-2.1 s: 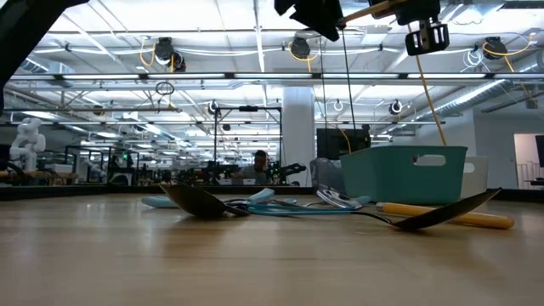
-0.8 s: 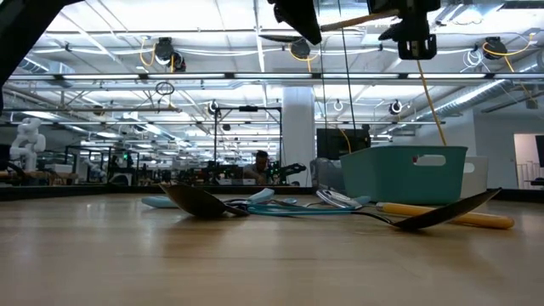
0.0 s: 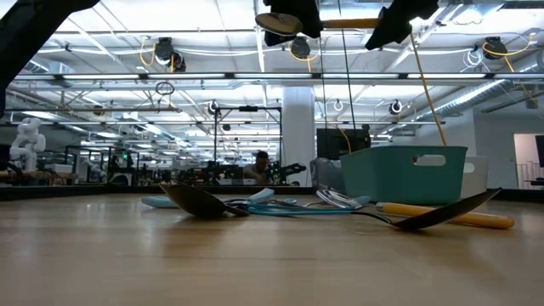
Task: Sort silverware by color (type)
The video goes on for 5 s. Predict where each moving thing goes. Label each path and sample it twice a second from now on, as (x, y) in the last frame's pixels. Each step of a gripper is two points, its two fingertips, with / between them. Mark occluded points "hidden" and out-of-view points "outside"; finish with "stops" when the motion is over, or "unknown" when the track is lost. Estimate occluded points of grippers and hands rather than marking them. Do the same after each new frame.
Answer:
wooden-handled spoon: (326, 24) (325, 23) (325, 20) (327, 23) (339, 44) (349, 39) (359, 33) (368, 28) (373, 21) (377, 14) (367, 24)
robot's left gripper: (316, 33)/(317, 31) (312, 30)/(313, 28) (312, 32)/(313, 29) (314, 30)/(314, 27) (310, 52)/(320, 35) (301, 22)/(310, 4) outside outside outside outside (326, 7)/outside
robot's right gripper: (373, 37)/(367, 49) (362, 38)/(358, 46) (361, 21)/(358, 33) (364, 18)/(362, 26) (388, 47)/(386, 53) (397, 38)/(396, 43) (401, 20)/(401, 24) (403, 20)/(403, 24) (412, 14)/(412, 17) (409, 10)/(410, 13) (402, 5)/(402, 7)

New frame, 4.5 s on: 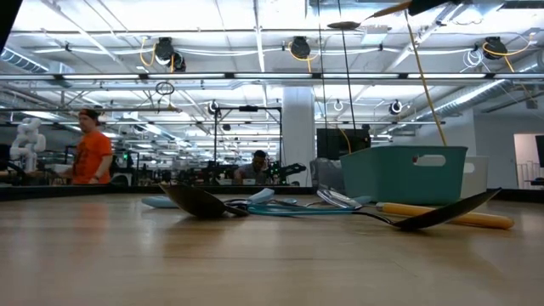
wooden-handled spoon: (377, 14) (367, 24) (357, 33) (355, 85) (351, 134) hidden hidden hidden hidden hidden hidden
robot's left gripper: outside (326, 7)/outside (346, 19)/(351, 10) (352, 5)/outside (352, 6)/outside (335, 17)/(340, 7) (330, 30)/(335, 22) (329, 31)/(334, 23) (331, 29)/(335, 21) (326, 37)/(331, 29) (299, 62)/(302, 53)
robot's right gripper: (409, 10)/(410, 13) (402, 5)/(402, 7) (381, 22)/(381, 23) (378, 81)/(379, 82) (378, 122)/(378, 123) (366, 147)/(367, 148) (366, 158)/(367, 158) (366, 158)/(368, 158) (373, 170)/(374, 170) (373, 156)/(375, 157) (381, 84)/(385, 88)

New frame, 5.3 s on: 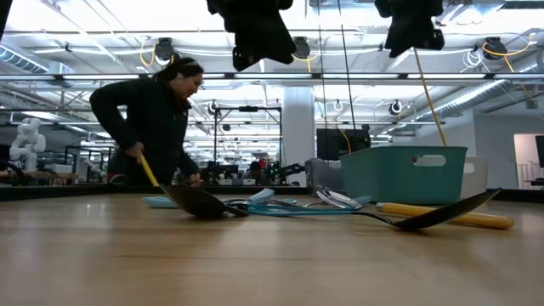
wooden-handled spoon: (416, 211) (416, 211) (416, 211) (417, 211) (418, 211) (418, 211) (418, 161) (417, 112) (424, 58) (415, 40) (399, 45)
robot's left gripper: (290, 59)/(292, 50) (276, 71)/(278, 52) (275, 70)/(279, 50) (236, 92)/(241, 76) (191, 109)/(192, 101) (196, 112)/(199, 105) (199, 113)/(203, 108) (199, 111)/(204, 105) (252, 68)/(259, 48) outside outside
robot's right gripper: (387, 50)/(391, 57) (395, 31)/(397, 40) (395, 90)/(396, 96) (379, 143)/(392, 152) (385, 188)/(403, 192) (395, 218)/(405, 217) (396, 209)/(399, 209) (398, 127)/(399, 130) (405, 48)/(404, 54) (401, 44)/(401, 47) (379, 44)/(380, 47)

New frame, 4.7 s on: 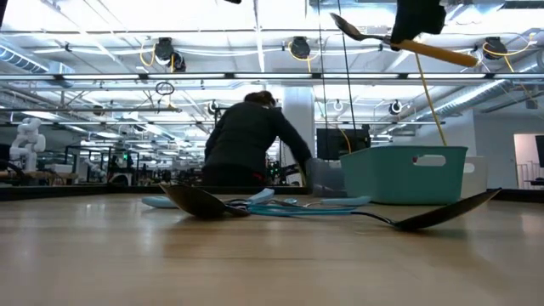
wooden-handled spoon: (406, 44) (394, 45) (383, 49) (377, 54) (378, 43) (381, 17) (380, 1) (373, 2) (366, 3) (357, 2) (345, 1)
robot's left gripper: outside (313, 12)/outside (318, 26)/(333, 5) (321, 40)/(334, 24) (331, 45)/(332, 44) (343, 19)/(343, 18) (342, 16)/(343, 16) (329, 18)/(329, 18) (326, 16)/(326, 15) (328, 11)/(328, 11) (328, 8)/(328, 7)
robot's right gripper: (392, 45)/(393, 48) (374, 43)/(375, 46) (371, 51)/(372, 53) (367, 55)/(368, 58) (366, 54)/(367, 57) (369, 14)/(375, 30) outside outside outside outside outside/(403, 2)

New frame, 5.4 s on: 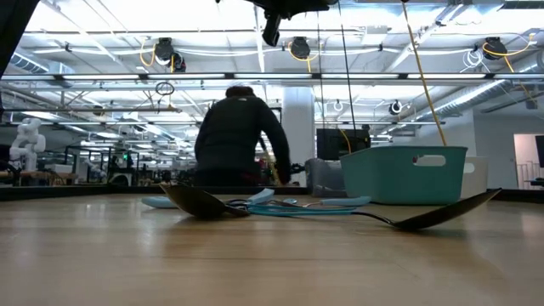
wooden-handled spoon: (330, 2) (329, 2) (328, 2) (328, 2) (327, 2) (327, 2) (338, 5) (361, 12) (357, 39) (362, 61) (365, 82)
robot's left gripper: (329, 4)/(330, 4) (330, 3)/(330, 3) (330, 3)/(330, 3) (329, 5)/(330, 4) (329, 7)/(329, 7) (329, 7)/(330, 3) (311, 4)/outside (262, 0)/outside outside outside outside
robot's right gripper: outside/(402, 1) outside/(403, 1) outside outside outside outside outside (396, 8)/(397, 9) (390, 32)/(390, 33) (389, 52)/(388, 53) (394, 79)/(394, 80)

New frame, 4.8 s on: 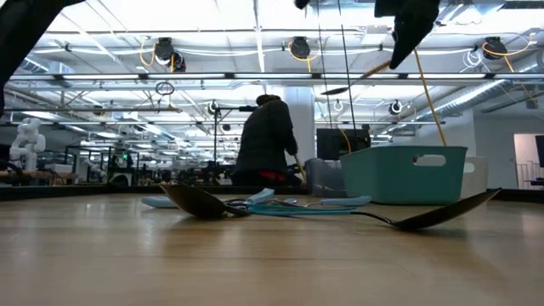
wooden-handled spoon: (366, 76) (364, 91) (364, 94) (362, 94) (351, 109) (348, 130) (347, 151) hidden hidden hidden hidden
robot's left gripper: outside (373, 8)/outside (315, 27)/(319, 20) (258, 58)/(261, 53) (194, 41)/(197, 34) (193, 42)/(196, 36) (207, 65)/(211, 57) (209, 70)/(213, 63) (210, 74)/(213, 67) (212, 75)/(215, 68) (210, 86)/(213, 79)
robot's right gripper: (392, 68)/(391, 69) (395, 85)/(394, 87) (395, 84)/(395, 86) (393, 82)/(394, 84) (376, 97)/(377, 99) (370, 123)/(372, 124) (371, 140)/(372, 140) (369, 157)/(370, 157) (367, 157)/(369, 157) (361, 132)/(364, 134) (355, 82)/(358, 87)

